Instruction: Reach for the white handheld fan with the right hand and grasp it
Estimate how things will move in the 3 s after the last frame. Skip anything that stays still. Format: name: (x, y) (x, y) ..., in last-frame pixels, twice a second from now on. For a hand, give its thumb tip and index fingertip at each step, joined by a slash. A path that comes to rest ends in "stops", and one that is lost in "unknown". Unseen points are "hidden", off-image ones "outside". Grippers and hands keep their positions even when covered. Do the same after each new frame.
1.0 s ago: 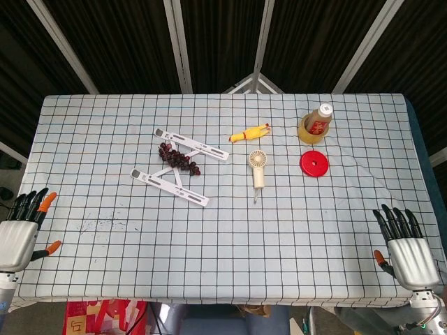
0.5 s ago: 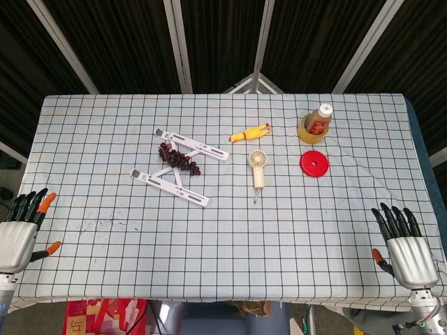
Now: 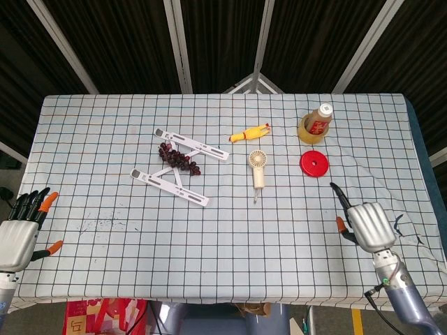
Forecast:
right robot hand: (338, 218)/(331, 184) (285, 197)/(273, 172) (270, 193)/(261, 170) (267, 191)/(259, 168) stops

